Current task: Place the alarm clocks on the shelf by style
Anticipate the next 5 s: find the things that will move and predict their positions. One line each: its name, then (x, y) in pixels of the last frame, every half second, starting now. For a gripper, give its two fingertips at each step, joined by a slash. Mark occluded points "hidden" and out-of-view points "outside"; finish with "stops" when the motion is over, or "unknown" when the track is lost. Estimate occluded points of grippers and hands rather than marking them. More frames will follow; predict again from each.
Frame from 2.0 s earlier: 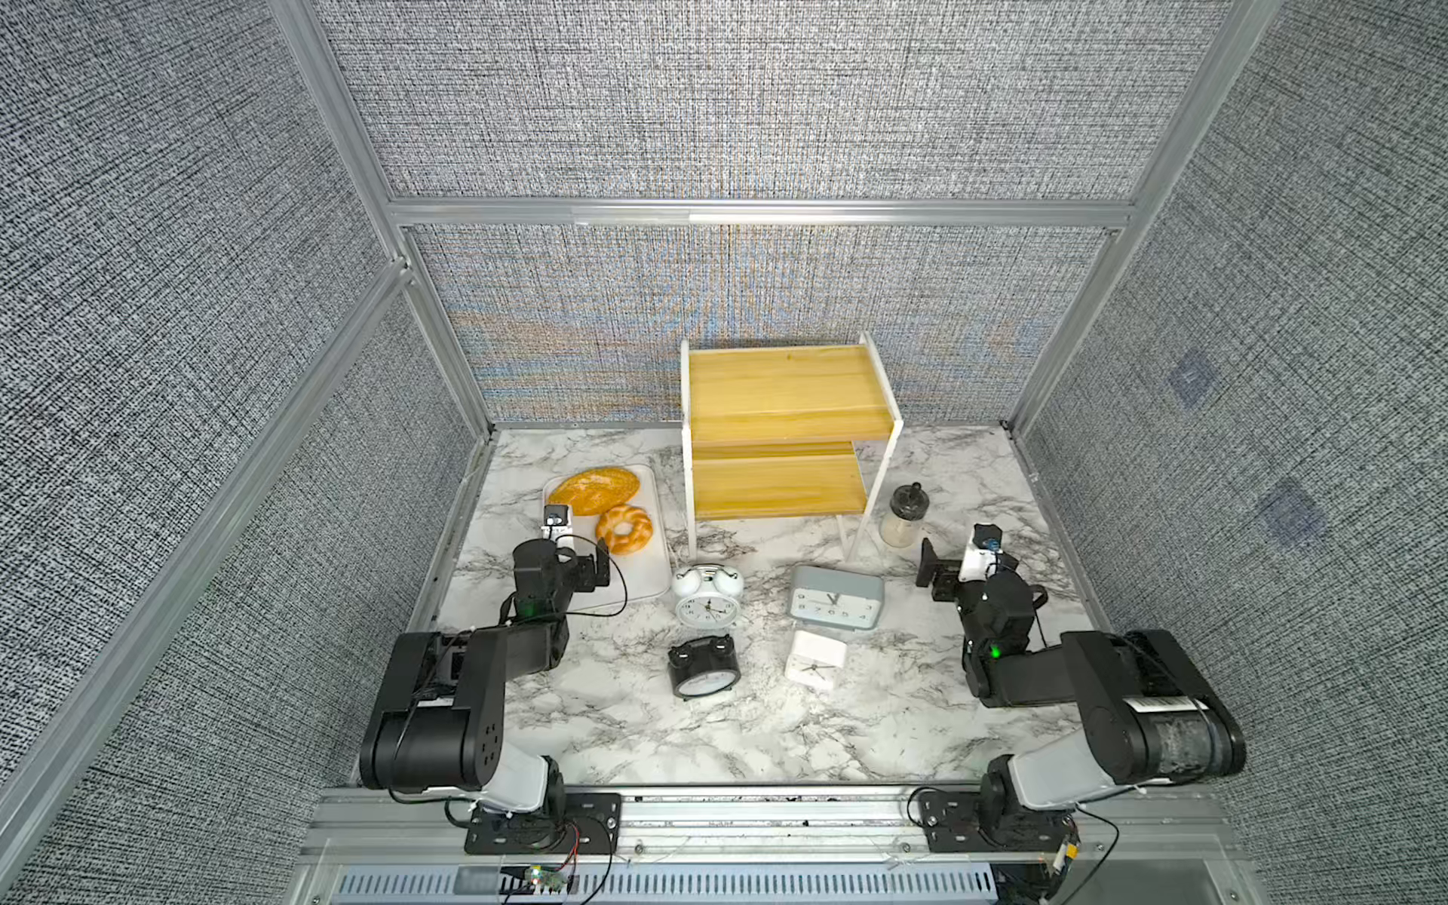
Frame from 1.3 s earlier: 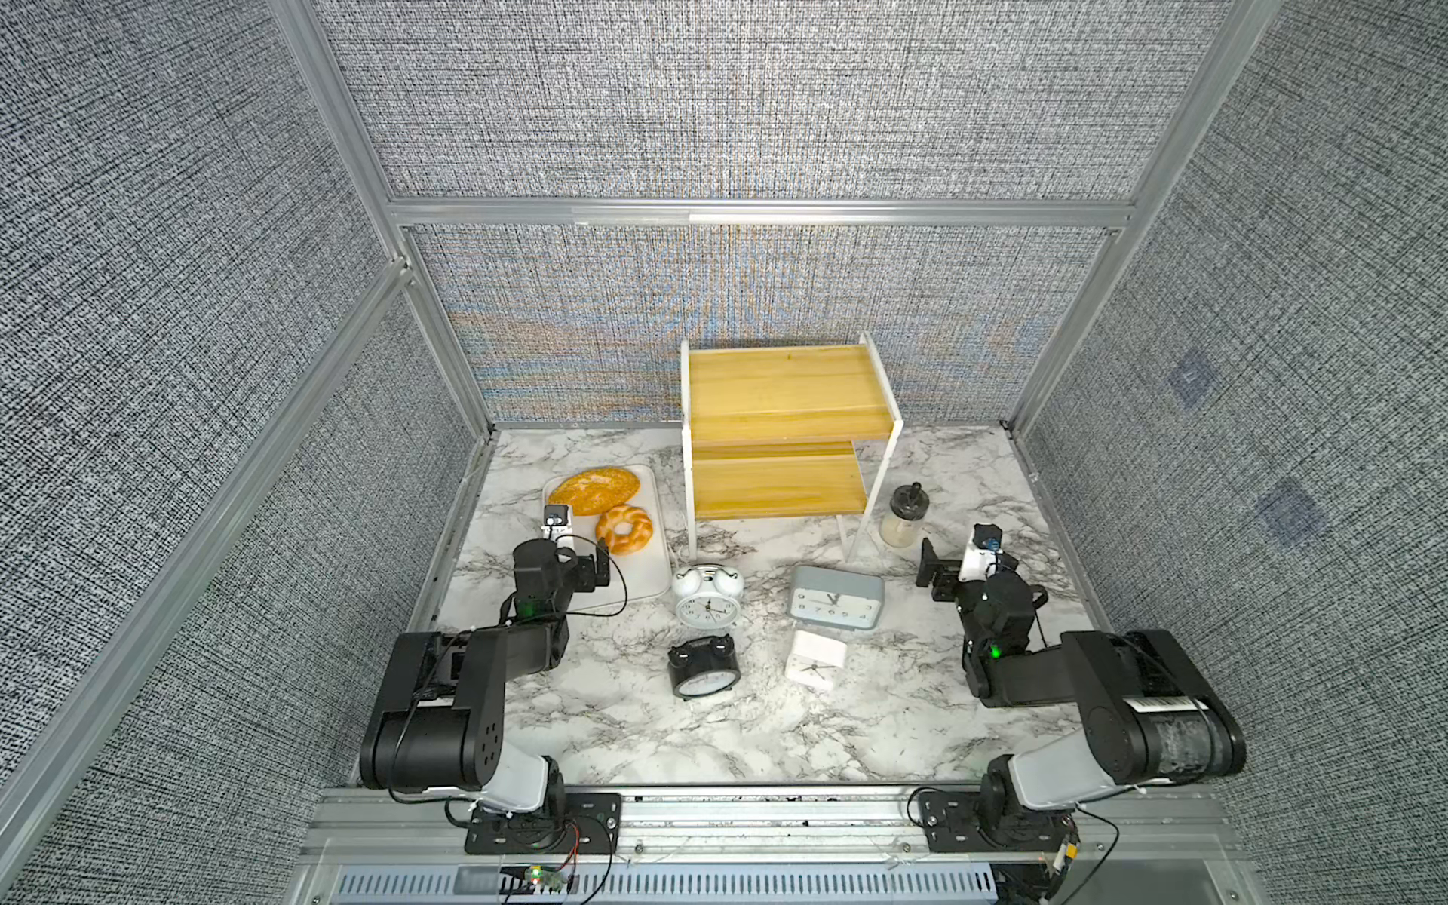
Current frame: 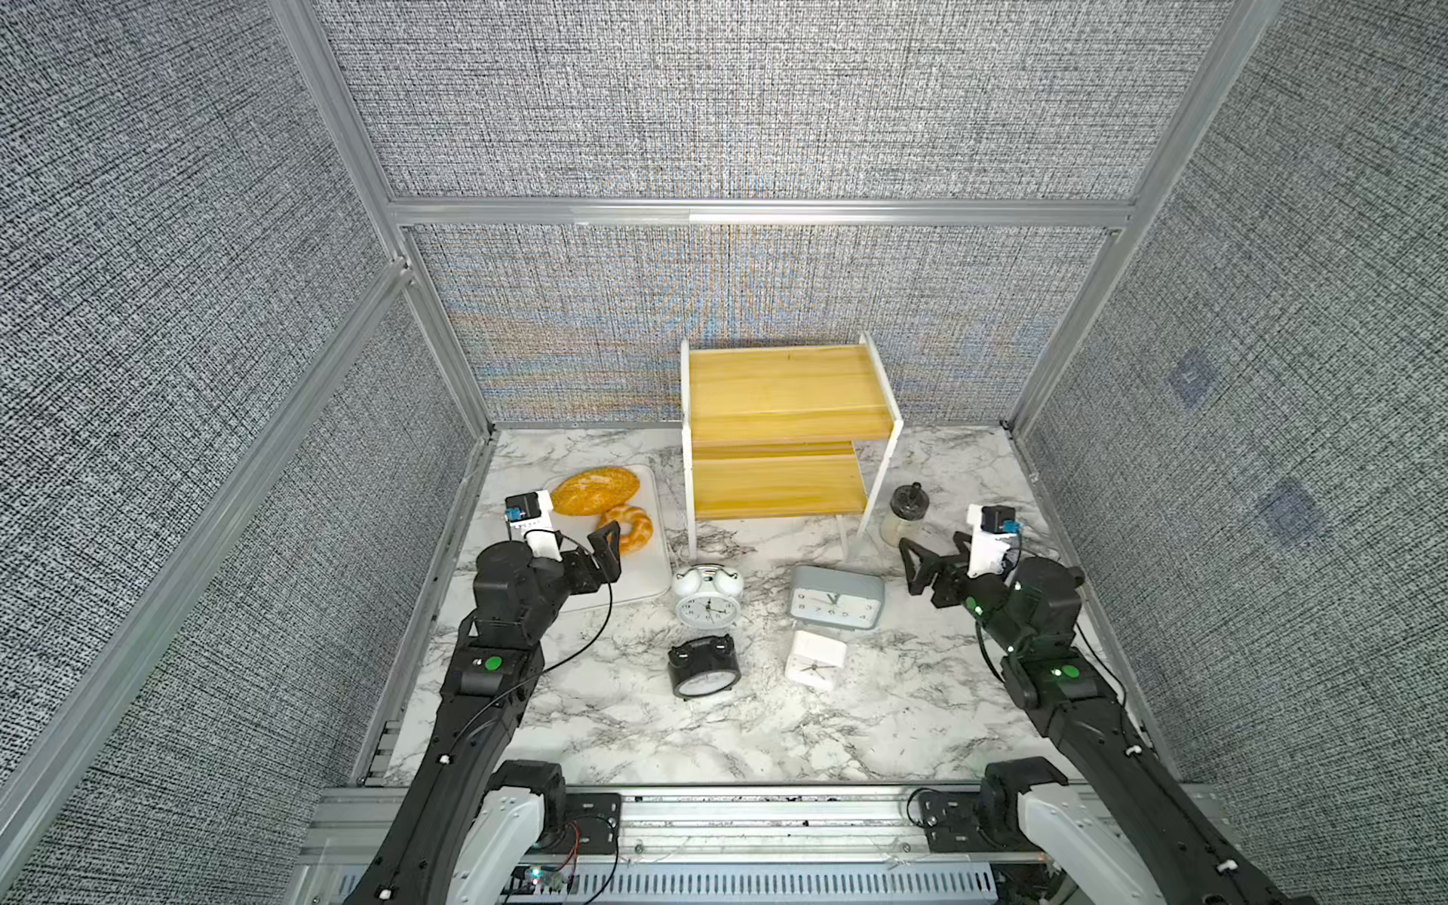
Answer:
small white square alarm clock: (814, 661) (814, 661) (814, 661) (814, 661) (814, 661) (813, 659) (807, 646) (795, 630) (788, 636) (778, 647) (776, 640)
robot's left gripper: (561, 534)/(616, 526) (607, 547)/(661, 551) (628, 549)/(679, 563) (629, 550)/(680, 565) (629, 550)/(680, 565) (630, 551)/(681, 565) (646, 550)/(695, 569) (725, 566)/(754, 608) (757, 586)/(761, 639) (770, 594)/(766, 641) (770, 607)/(767, 639)
robot's right gripper: (902, 541)/(954, 535) (821, 617)/(855, 591) (795, 650)/(829, 619) (790, 653)/(826, 620) (790, 662)/(824, 632) (801, 652)/(822, 634) (804, 649)/(821, 634) (795, 619)/(811, 601) (790, 635)/(802, 613) stops

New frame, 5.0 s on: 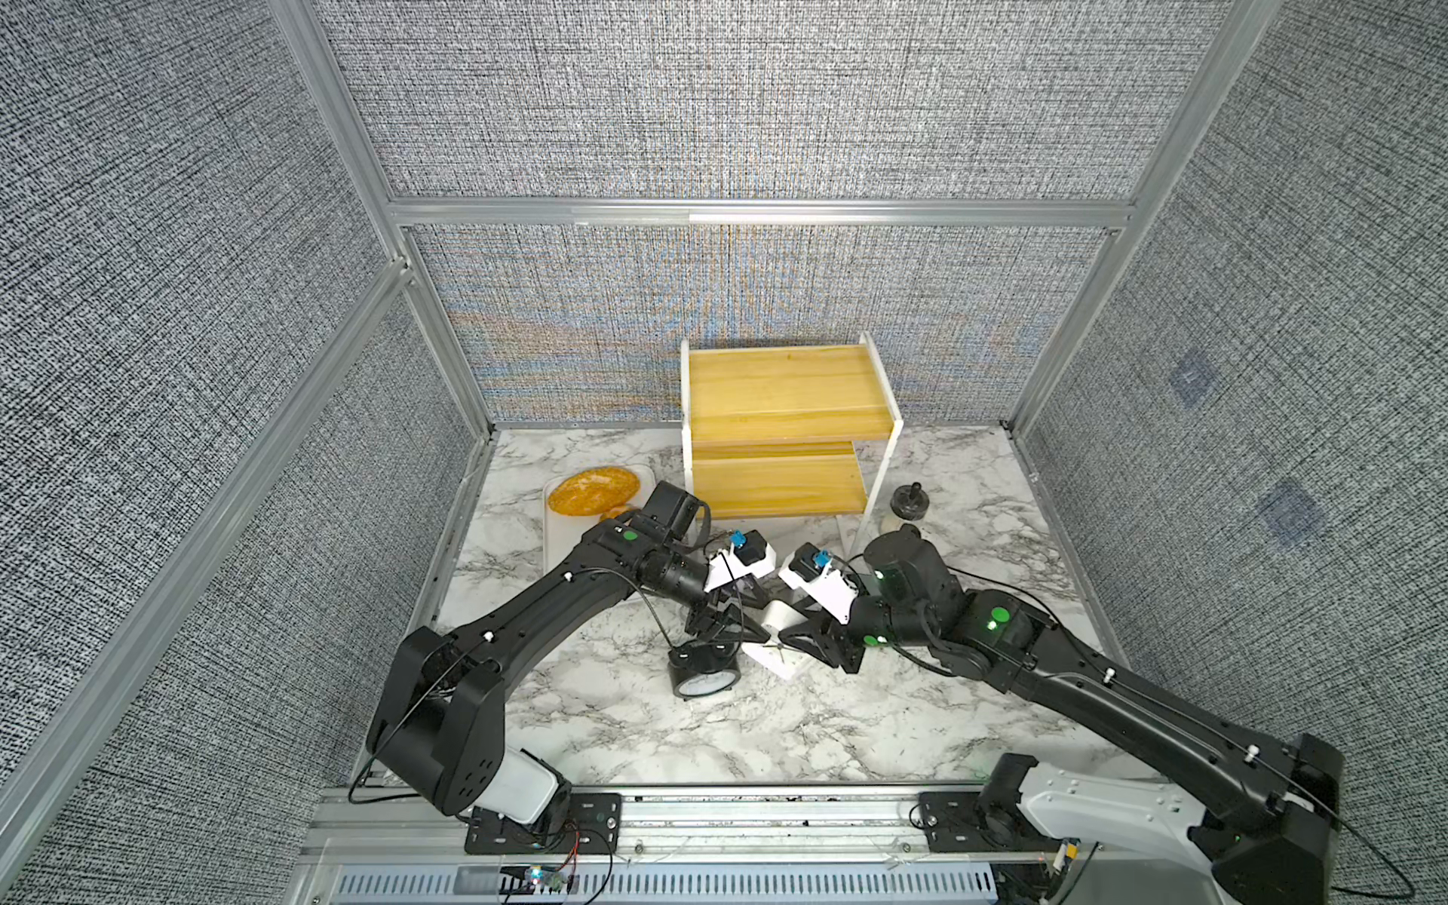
small white square alarm clock: (776, 640) (776, 640) (781, 613) (792, 553) (801, 539) (809, 537) (818, 535) (823, 539) (823, 543) (821, 541) (814, 553)
robot's left gripper: (770, 607)/(767, 639) (770, 613)/(767, 635) (766, 589)/(768, 612) (756, 531)/(773, 547) (774, 536)/(795, 551) (782, 533)/(804, 548) (785, 530)/(807, 546) (791, 536)/(812, 552) (794, 537)/(814, 553) (791, 537)/(811, 554) (788, 522)/(820, 550)
robot's right gripper: (781, 637)/(792, 613) (781, 635)/(792, 613) (798, 614)/(834, 572) (808, 604)/(852, 565) (797, 587)/(849, 554) (793, 574)/(849, 543) (791, 573)/(848, 543) (792, 569)/(851, 541) (798, 565)/(847, 542) (794, 568)/(846, 543) (791, 580)/(841, 552)

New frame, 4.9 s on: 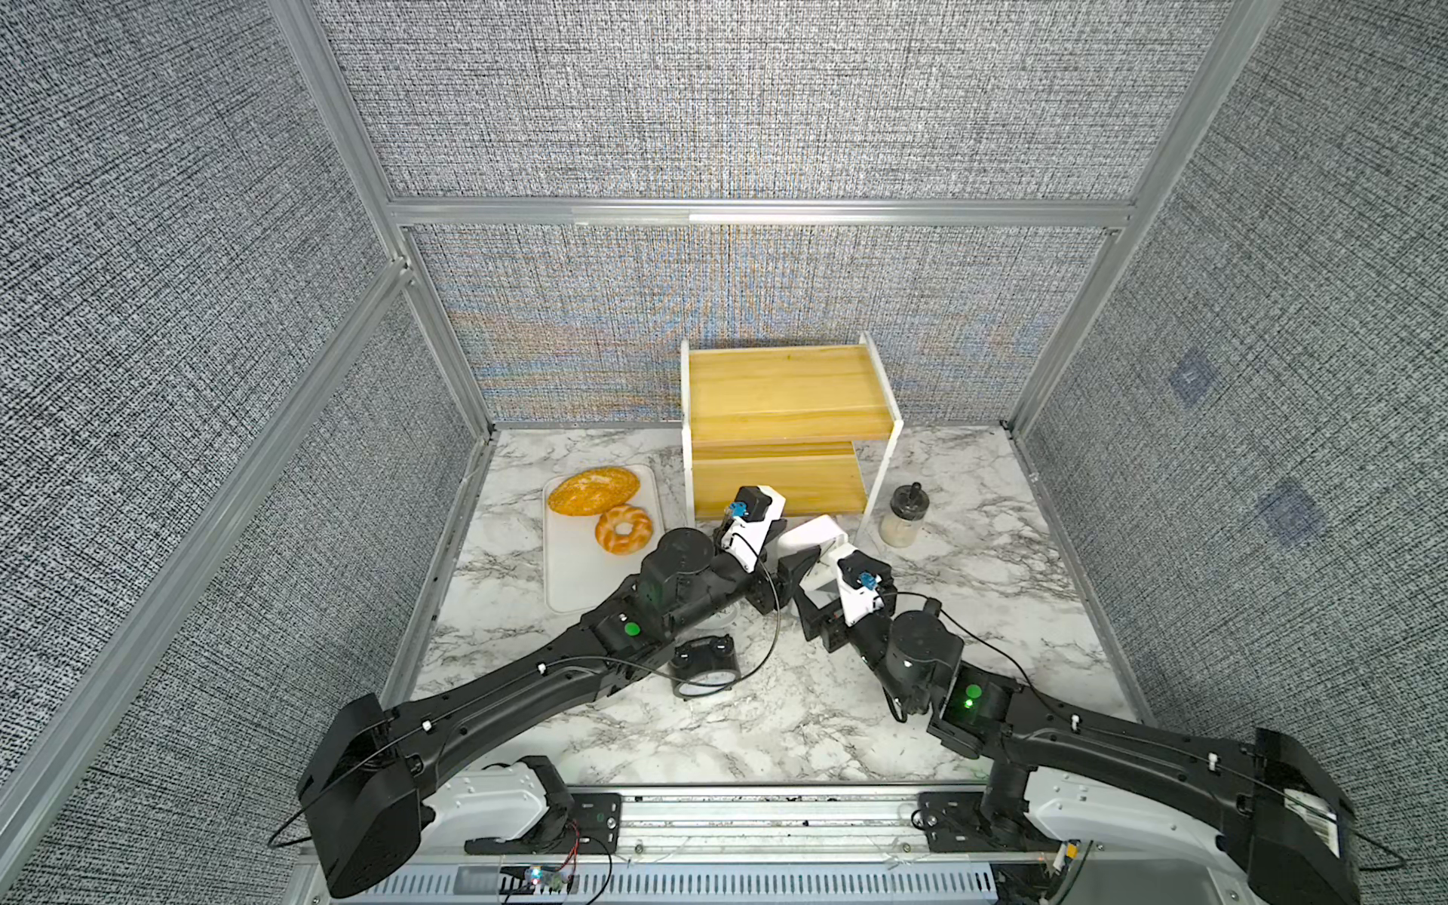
robot's left gripper: (786, 524)/(819, 552) (780, 516)/(821, 549) (789, 533)/(809, 551) (790, 535)/(814, 554) (796, 539)/(815, 558) (803, 542)/(821, 561) (806, 555)/(822, 574) (799, 554)/(816, 574) (799, 552)/(816, 574) (796, 548)/(813, 570) (727, 519)/(779, 558)

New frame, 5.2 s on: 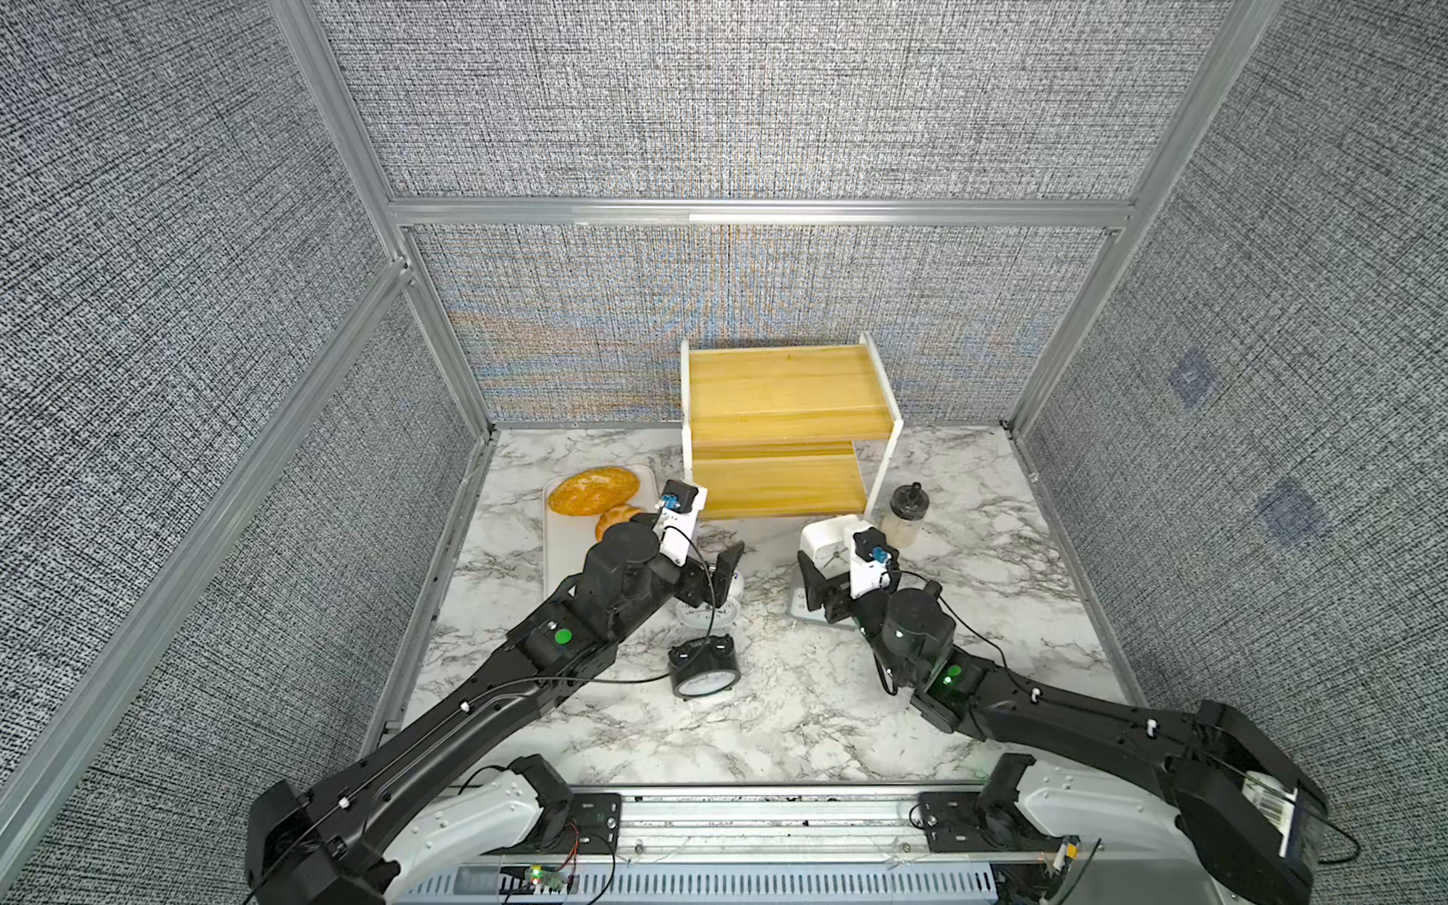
small white square alarm clock: (833, 548) (826, 507) (821, 486) (817, 477) stops
robot's left gripper: (683, 518)/(742, 547) (629, 526)/(693, 550) (616, 532)/(680, 556) stops
robot's right gripper: (801, 553)/(852, 535) (795, 508)/(846, 496) (794, 487)/(844, 479) (791, 476)/(839, 469) (788, 474)/(837, 468) (786, 474)/(835, 469) (782, 482)/(836, 475) (780, 488)/(835, 480) (787, 492)/(843, 486) (792, 502)/(849, 495) (790, 511)/(846, 501)

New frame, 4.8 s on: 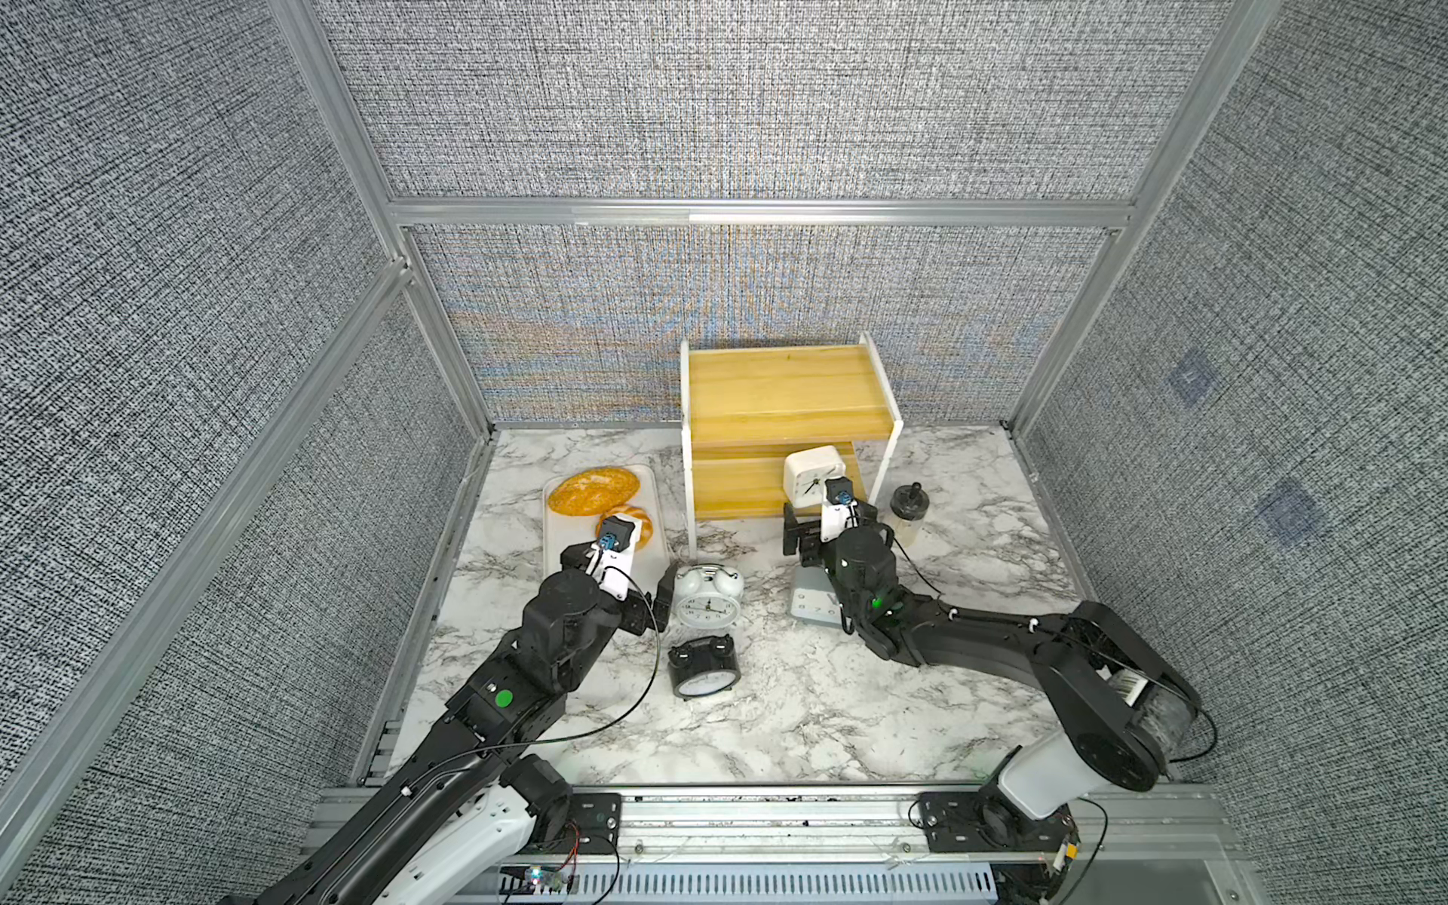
robot's left gripper: (610, 540)/(675, 564) (611, 541)/(675, 565) (611, 542)/(675, 566) (611, 542)/(675, 566) (610, 542)/(674, 566) (610, 542)/(674, 566) (623, 544)/(684, 572) (647, 545)/(703, 581) (707, 553)/(746, 603) (775, 554)/(794, 612) (802, 549)/(814, 603)
robot's right gripper: (788, 505)/(845, 496) (791, 519)/(841, 507) (807, 515)/(811, 514) (798, 497)/(802, 495) (797, 497)/(801, 496) (800, 506)/(812, 501) (837, 552)/(876, 536) (886, 584)/(934, 580) (896, 589)/(946, 592) stops

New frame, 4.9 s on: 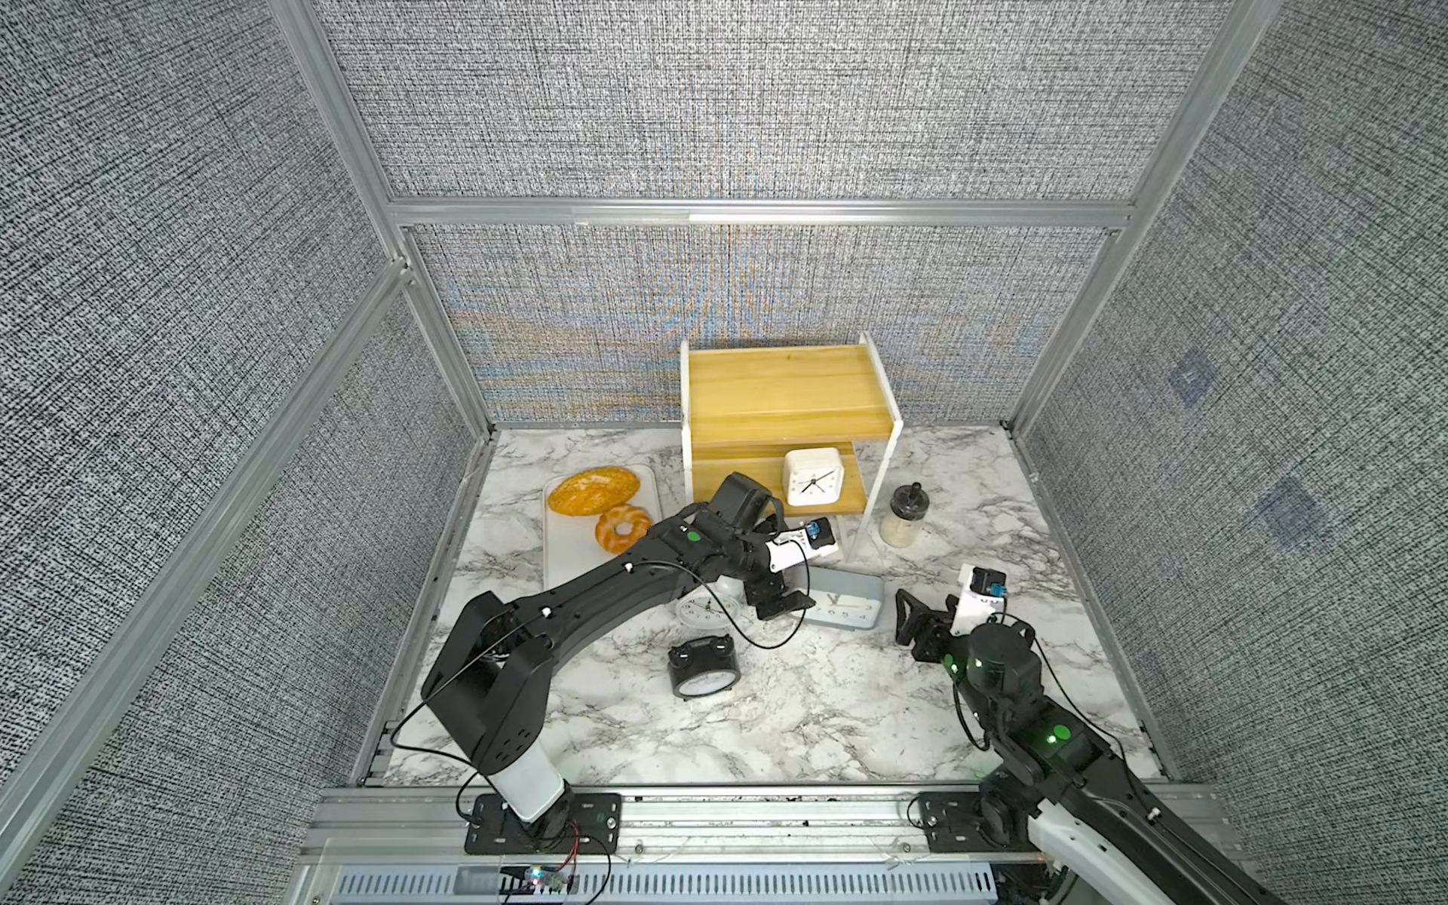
grey rectangular alarm clock: (837, 597) (837, 597) (838, 597) (839, 596) (835, 595) (823, 583) (777, 583) (749, 594) (756, 604) (760, 609) (776, 586)
robot's left gripper: (799, 550)/(812, 604) (811, 554)/(819, 595) (811, 559)/(817, 594) (811, 571)/(815, 598) (808, 573)/(811, 595) (793, 560)/(798, 586) (722, 559)/(731, 587) (708, 573)/(713, 603) (720, 583)/(721, 615) (721, 584)/(722, 617) (705, 527)/(725, 593)
robot's right gripper: (899, 593)/(946, 599) (901, 594)/(949, 600) (903, 595)/(951, 602) (901, 597)/(949, 603) (899, 599)/(947, 605) (886, 590)/(934, 582) (841, 591)/(880, 555) (808, 623)/(822, 566) (801, 629)/(806, 579) (801, 624)/(803, 593) (809, 615)/(813, 585)

